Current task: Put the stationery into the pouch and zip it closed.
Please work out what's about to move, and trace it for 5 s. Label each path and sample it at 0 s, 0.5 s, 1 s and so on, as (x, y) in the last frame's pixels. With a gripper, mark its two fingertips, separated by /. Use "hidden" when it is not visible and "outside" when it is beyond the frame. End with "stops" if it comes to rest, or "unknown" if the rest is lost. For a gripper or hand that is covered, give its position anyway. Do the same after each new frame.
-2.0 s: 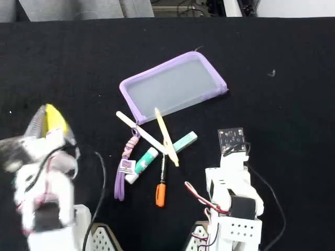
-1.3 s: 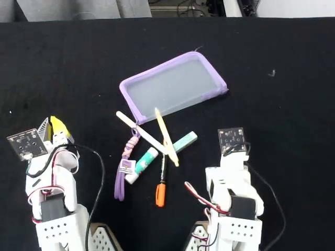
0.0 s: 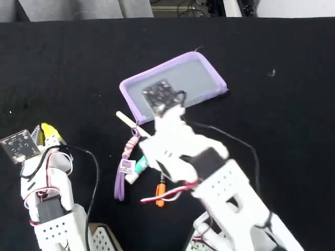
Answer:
purple mesh zipper pouch: (172, 88) (172, 88) (172, 88) (172, 88) (172, 88) (172, 88) (172, 87) (173, 85) (173, 83) (172, 76) (161, 66)
left gripper: (39, 125)/(42, 123) (35, 126)/(39, 125) (34, 126)/(37, 125) (33, 126)/(37, 125) (33, 126)/(37, 124) (34, 127)/(38, 125) (34, 127)/(37, 125) (33, 127)/(36, 125) stops
right gripper: (159, 141)/(167, 136) (142, 139)/(154, 131) (133, 140)/(147, 131) (129, 143)/(144, 134) (125, 146)/(140, 136) (127, 146)/(136, 140) (128, 142)/(134, 139) (130, 130)/(135, 126) (131, 117)/(136, 114) (135, 89)/(141, 86) (139, 51)/(145, 48)

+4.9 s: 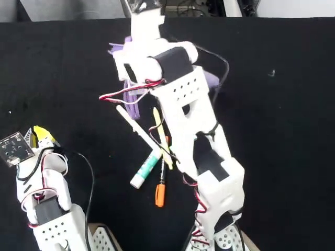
purple mesh zipper pouch: (164, 70) (149, 54) (156, 51) (178, 56) (185, 65) (167, 77) (150, 90) (146, 93) (162, 82) (186, 75) (213, 69)
left gripper: (31, 128)/(35, 126) (31, 128)/(35, 126) (31, 128)/(35, 126) (31, 128)/(35, 126) (32, 127)/(36, 126) (35, 126)/(39, 125) (38, 125)/(42, 124) (60, 122)/(64, 121) (110, 115)/(114, 116) (115, 112)/(119, 114) (108, 111)/(113, 112)
right gripper: (136, 56)/(142, 54) (152, 27)/(158, 25) (167, 18)/(173, 15) (181, 22)/(187, 19) (179, 34)/(184, 30) (153, 57)/(158, 53) (126, 80)/(131, 75) (121, 86)/(125, 81) (148, 66)/(152, 61) (194, 53)/(199, 49) (244, 42)/(250, 39)

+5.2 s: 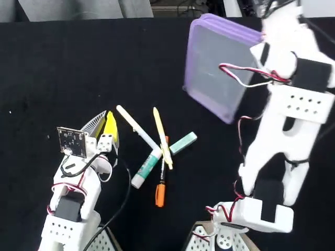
purple mesh zipper pouch: (223, 67) (247, 75) (208, 74) (162, 58) (166, 37) (194, 46) (219, 67) (213, 73) (196, 71) (189, 71) (181, 72)
left gripper: (106, 110)/(110, 111) (106, 110)/(110, 111) (102, 110)/(106, 111) (96, 109)/(100, 109) (95, 109)/(99, 109) (95, 109)/(99, 109) (95, 109)/(99, 109) (95, 109)/(99, 109) (97, 101)/(102, 101) (102, 82)/(107, 82) (107, 62)/(113, 62)
right gripper: (265, 38)/(271, 35) (258, 48)/(264, 44) (206, 43)/(211, 39) (169, 22)/(174, 18) (177, 11)/(182, 8) (223, 31)/(229, 29) (264, 53)/(270, 51) (253, 64)/(258, 61) (222, 71)/(227, 68) (212, 76)/(217, 72) (202, 80)/(207, 76)

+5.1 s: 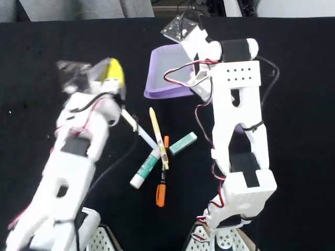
purple mesh zipper pouch: (180, 72) (182, 75) (171, 62) (161, 74) (151, 85) (141, 97) (137, 98) (136, 95) (136, 98) (134, 104) (132, 109)
left gripper: (108, 58)/(114, 59) (157, 79)/(162, 77) (168, 96)/(172, 98) (142, 105)/(147, 106) (117, 114)/(121, 115) (91, 123)/(95, 123) (97, 127)/(102, 128) (102, 121)/(108, 123) (96, 116)/(104, 118) (97, 125)/(106, 128) (97, 134)/(108, 138)
right gripper: (200, 81)/(205, 77) (199, 83)/(204, 78) (175, 85)/(180, 80) (163, 100)/(167, 96) (151, 116)/(155, 111) (139, 132)/(143, 127) (130, 134)/(134, 129) (123, 132)/(127, 127) (122, 135)/(126, 130) (122, 141)/(126, 136) (121, 146)/(125, 141)

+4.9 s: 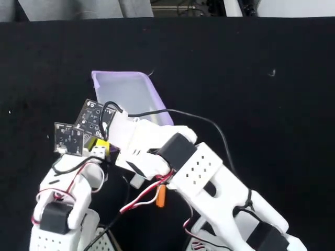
purple mesh zipper pouch: (132, 109) (131, 109) (133, 107) (133, 106) (133, 105) (132, 103) (126, 101) (116, 101) (110, 102) (117, 102) (123, 102)
left gripper: (98, 133)/(107, 136) (92, 139)/(113, 145) (85, 135)/(98, 140) (90, 134)/(104, 140) (95, 133)/(111, 140) (94, 129)/(109, 135) (82, 122)/(92, 125) (71, 121)/(77, 122) (65, 122)/(73, 123) (71, 120)/(84, 124) (76, 119)/(96, 125)
right gripper: (121, 146)/(126, 141) (120, 146)/(125, 141) (125, 145)/(129, 140) (124, 144)/(128, 139) (123, 143)/(127, 138) (122, 143)/(126, 138) (125, 140)/(129, 134) (138, 136)/(142, 131) (154, 134)/(157, 129) (160, 133)/(163, 128) (166, 132)/(170, 127)

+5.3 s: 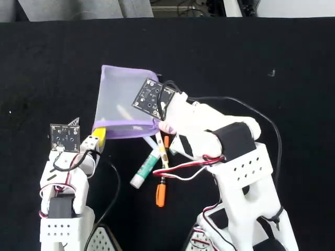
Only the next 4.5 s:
purple mesh zipper pouch: (127, 102) (129, 100) (128, 97) (126, 94) (105, 85) (79, 75) (60, 78) (37, 83) (24, 82) (23, 82)
yellow pen: (159, 138) (159, 138) (159, 138) (159, 138) (149, 132) (137, 125) (121, 117) (114, 114) stops
left gripper: (79, 118)/(103, 125) (84, 108)/(109, 117) (87, 106)/(103, 111) (90, 103)/(97, 106) (66, 92)/(73, 94) (36, 78)/(44, 80) (20, 76)/(27, 78) outside outside outside
right gripper: (170, 131)/(173, 126) (170, 131)/(173, 126) (170, 131)/(173, 126) (170, 131)/(173, 126) (171, 127)/(185, 109) (174, 122)/(200, 88) (158, 120)/(193, 82) (134, 128)/(162, 99) (127, 134)/(145, 116) (129, 132)/(143, 118)

